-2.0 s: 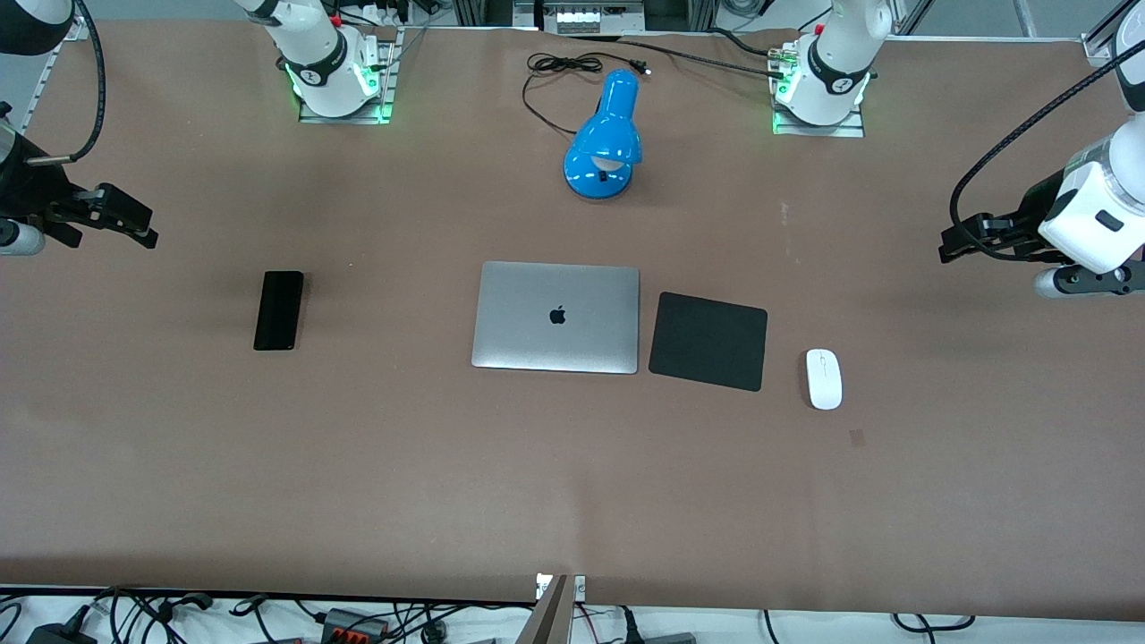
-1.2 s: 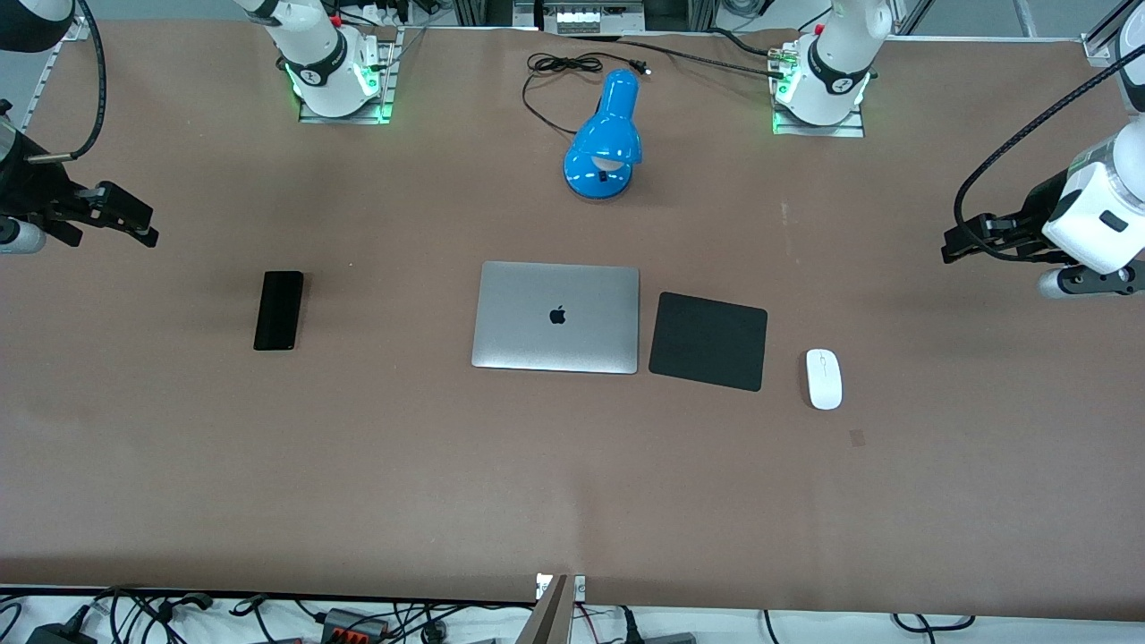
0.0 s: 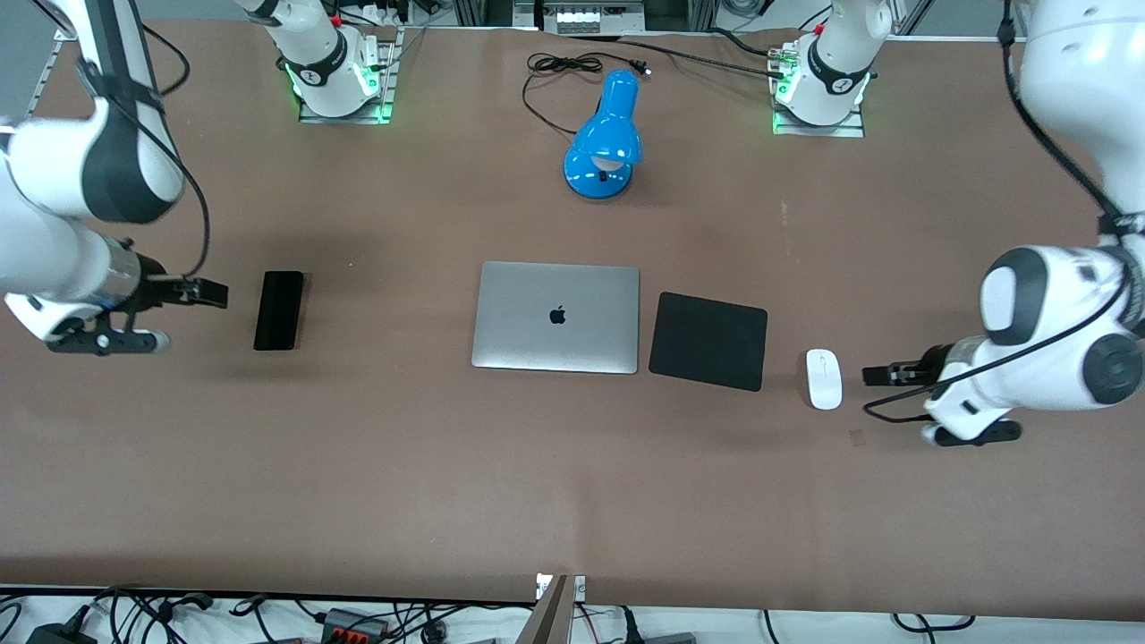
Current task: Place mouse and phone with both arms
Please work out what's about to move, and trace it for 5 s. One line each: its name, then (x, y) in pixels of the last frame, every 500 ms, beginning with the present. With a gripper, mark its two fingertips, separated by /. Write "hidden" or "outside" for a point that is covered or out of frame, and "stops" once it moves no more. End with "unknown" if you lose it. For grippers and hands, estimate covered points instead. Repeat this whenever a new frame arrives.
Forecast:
black phone: (279, 310) (279, 310) (279, 310) (279, 310) (279, 310) (279, 310) (280, 309) (283, 308) (286, 306) (289, 308) (333, 320)
white computer mouse: (823, 377) (823, 377) (823, 377) (823, 377) (823, 377) (823, 377) (820, 377) (803, 373) (786, 369) (731, 350) (709, 342)
robot's left gripper: (864, 375)/(915, 371) (820, 379)/(869, 379) (812, 377)/(861, 379) (802, 373)/(849, 375) (796, 371)/(842, 374) (795, 374)/(839, 376) (802, 376)/(836, 380) (812, 382)/(843, 386) (777, 368)/(807, 376) (716, 349)/(747, 354) (691, 339)/(721, 344)
robot's right gripper: (162, 301)/(221, 302) (212, 324)/(264, 324) (235, 321)/(283, 322) (246, 317)/(292, 319) (253, 315)/(297, 317) (258, 310)/(301, 313) (258, 311)/(302, 314) (262, 311)/(298, 313) (268, 309)/(304, 310) (269, 310)/(306, 309) (314, 325)/(353, 322)

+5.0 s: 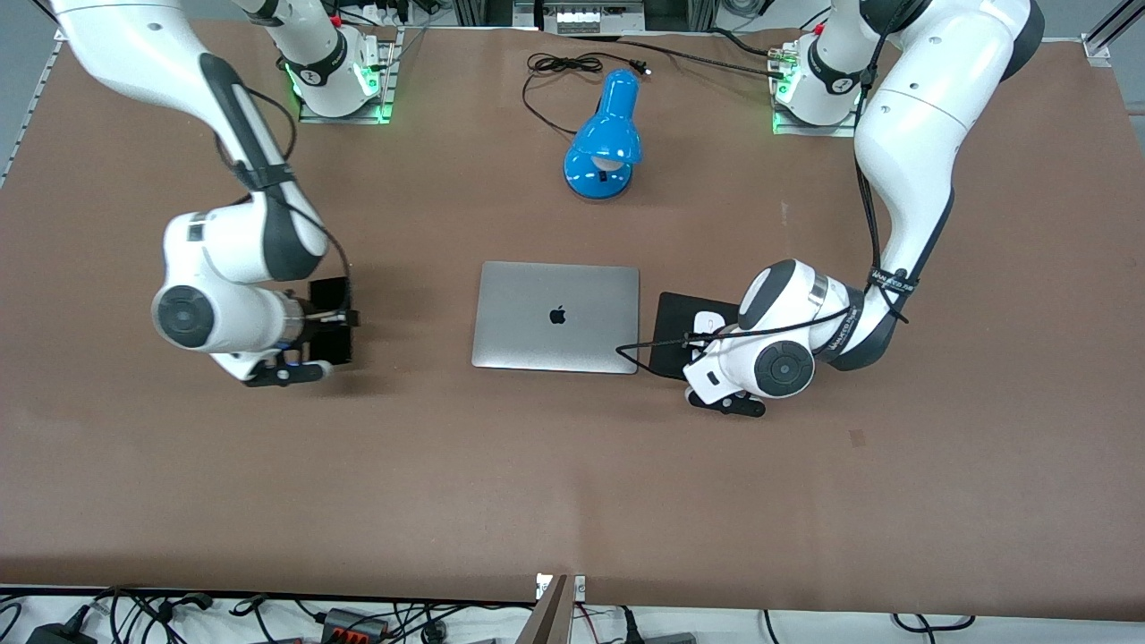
black phone: (329, 320) (410, 326) (432, 331) stops
robot's left gripper: (691, 338)/(721, 344) (695, 341)/(725, 347) (697, 348)/(744, 353) (786, 342)/(843, 342) (865, 279)/(929, 272) (901, 284)/(968, 274) (917, 284)/(985, 273) (907, 267)/(975, 254) (930, 270)/(995, 263) (936, 278)/(1001, 270) (939, 265)/(1006, 257)
robot's right gripper: (310, 325)/(349, 321) (391, 326)/(430, 329) (411, 330)/(448, 335) (423, 329)/(459, 333) (425, 329)/(461, 333) (421, 329)/(457, 334) (413, 337)/(458, 344) (353, 337)/(406, 346) (286, 351)/(347, 356) (192, 348)/(259, 354) (75, 335)/(147, 341)

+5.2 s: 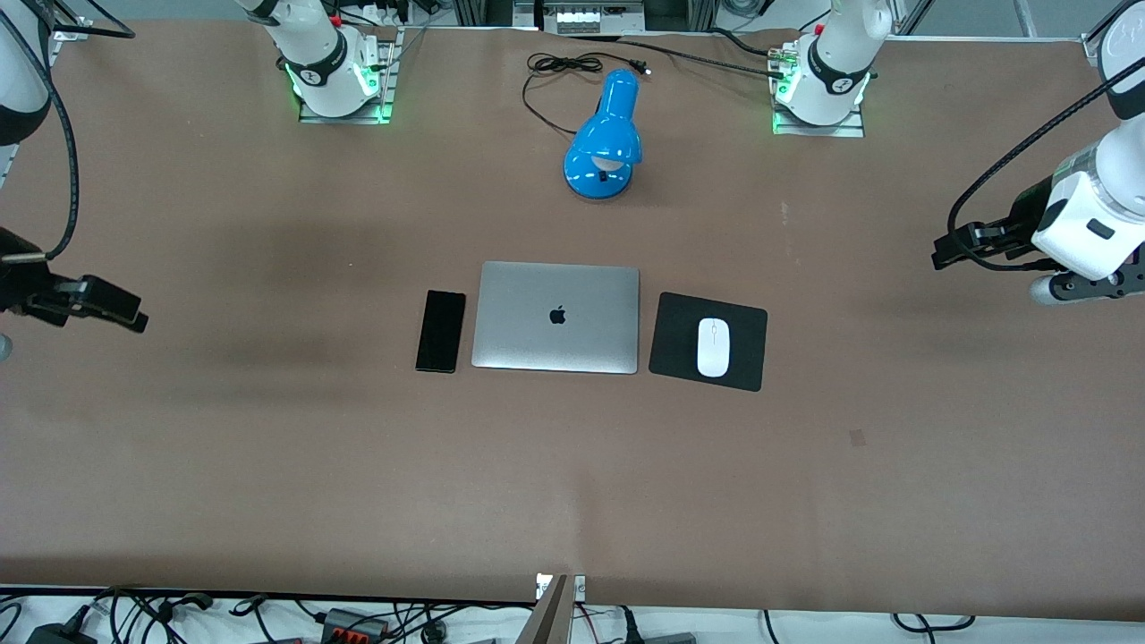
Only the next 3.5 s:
robot's right gripper: (70, 321)/(142, 326) (73, 290)/(145, 294) (93, 266)/(161, 269) (82, 253)/(151, 257) (83, 253)/(152, 257) (74, 253)/(142, 254) stops

